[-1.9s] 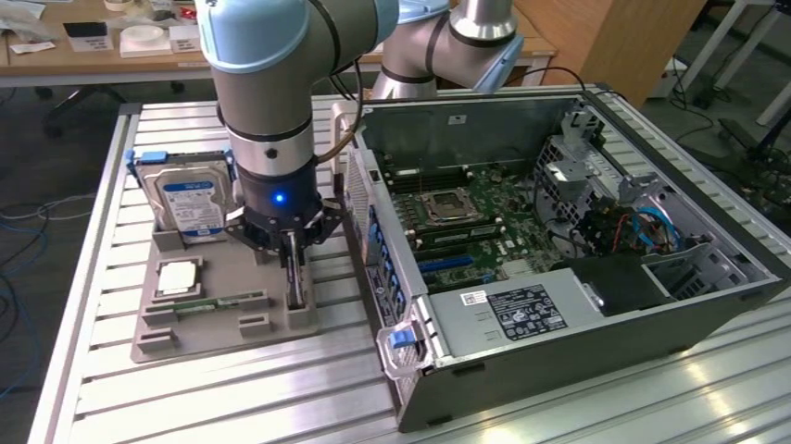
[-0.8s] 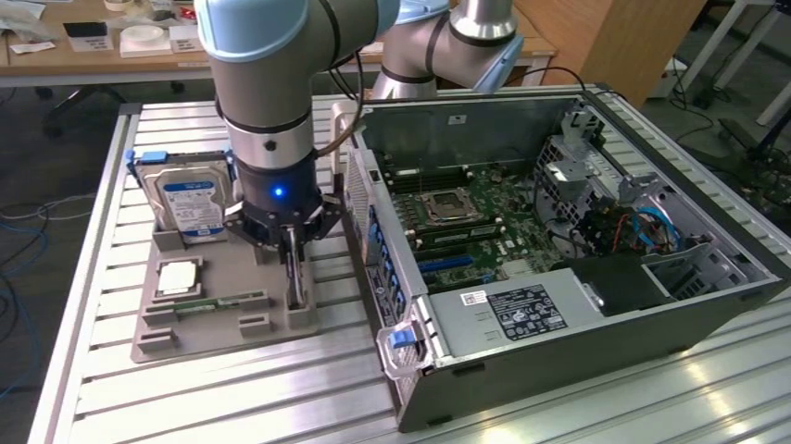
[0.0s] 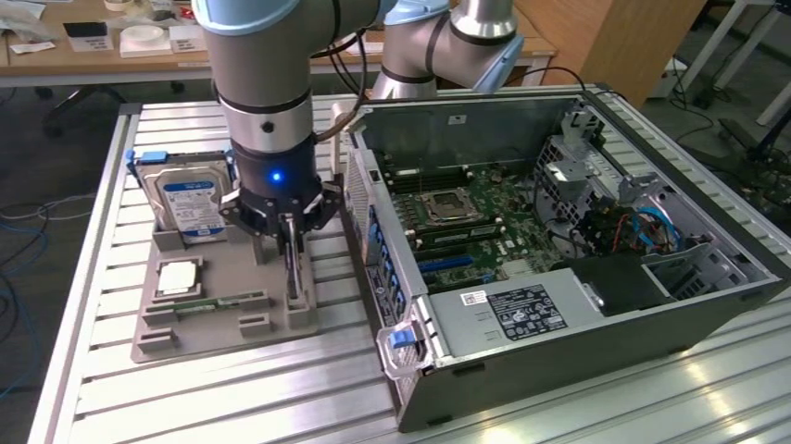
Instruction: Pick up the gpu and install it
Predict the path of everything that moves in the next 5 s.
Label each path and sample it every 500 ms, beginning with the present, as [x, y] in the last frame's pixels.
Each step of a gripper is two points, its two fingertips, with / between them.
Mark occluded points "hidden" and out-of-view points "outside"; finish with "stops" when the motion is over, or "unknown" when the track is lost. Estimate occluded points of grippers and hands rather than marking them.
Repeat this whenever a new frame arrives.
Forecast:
graphics card: [290, 242] [290, 241] [290, 240] [290, 236] [289, 232] [288, 228] [287, 222] [286, 216] [285, 209] [284, 202] [283, 195]
gripper: [298, 249]/[284, 251] [298, 248]/[284, 249] [298, 248]/[284, 249] [298, 245]/[284, 246] [297, 240]/[283, 241] [297, 235]/[282, 236] [296, 228]/[281, 230] [295, 222]/[280, 223] [295, 215]/[279, 216] [294, 208]/[278, 209] [293, 201]/[277, 202]

